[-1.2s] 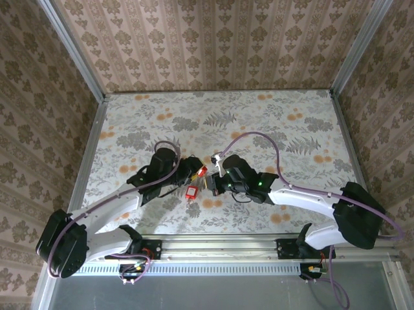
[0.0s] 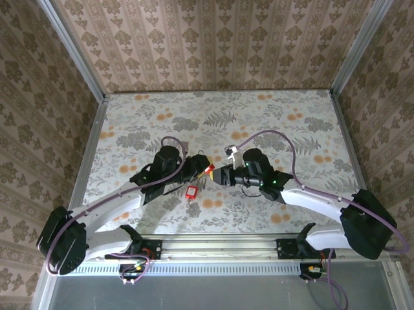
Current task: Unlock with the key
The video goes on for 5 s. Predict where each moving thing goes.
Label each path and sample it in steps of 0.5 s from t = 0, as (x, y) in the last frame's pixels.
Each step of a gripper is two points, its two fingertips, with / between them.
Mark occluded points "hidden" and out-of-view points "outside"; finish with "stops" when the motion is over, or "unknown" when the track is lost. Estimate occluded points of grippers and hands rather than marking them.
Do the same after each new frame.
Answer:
red padlock: (206, 164) (205, 166) (203, 161) (200, 153) (196, 152) (202, 169) (210, 175) (214, 178) (215, 184) (218, 192) (223, 199)
small silver key: (211, 174) (211, 177) (210, 173) (208, 167) (204, 168) (201, 182) hidden hidden hidden hidden hidden
robot's left gripper: (207, 167)/(211, 163) (206, 169)/(210, 165) (205, 167)/(209, 163) (202, 153)/(205, 152) (199, 154)/(203, 155) (202, 174)/(208, 179) (206, 177)/(212, 182) (209, 180)/(215, 186) (210, 184)/(217, 190) (207, 192)/(212, 198) (219, 203)/(225, 208)
robot's right gripper: (211, 173)/(216, 171) (212, 176)/(216, 175) (211, 174)/(211, 174) (211, 161)/(211, 161) (216, 158)/(217, 160) (231, 158)/(236, 157) (215, 172)/(220, 170) (216, 170)/(217, 170) (223, 171)/(224, 171) (241, 162)/(255, 167) (250, 169)/(267, 175)

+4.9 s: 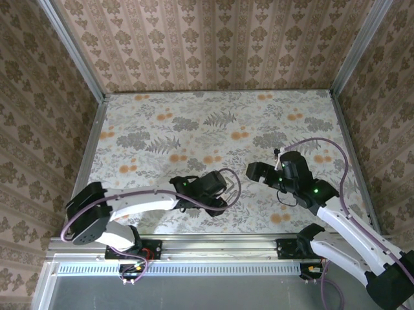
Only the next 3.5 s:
red padlock: (223, 199) (224, 197) (224, 193) (219, 188) stops
robot's left gripper: (216, 201)/(222, 206) (221, 199)/(228, 202) (217, 195)/(224, 197) (210, 192)/(223, 195) (202, 160)/(225, 162) (129, 155)/(151, 150) (123, 154)/(146, 153) (126, 142)/(148, 143)
robot's right gripper: (249, 169)/(266, 174) (252, 173)/(270, 178) (253, 175)/(271, 180) (255, 176)/(272, 182) (260, 181)/(279, 186) (286, 161)/(310, 168) (287, 152)/(311, 155) (283, 141)/(306, 144)

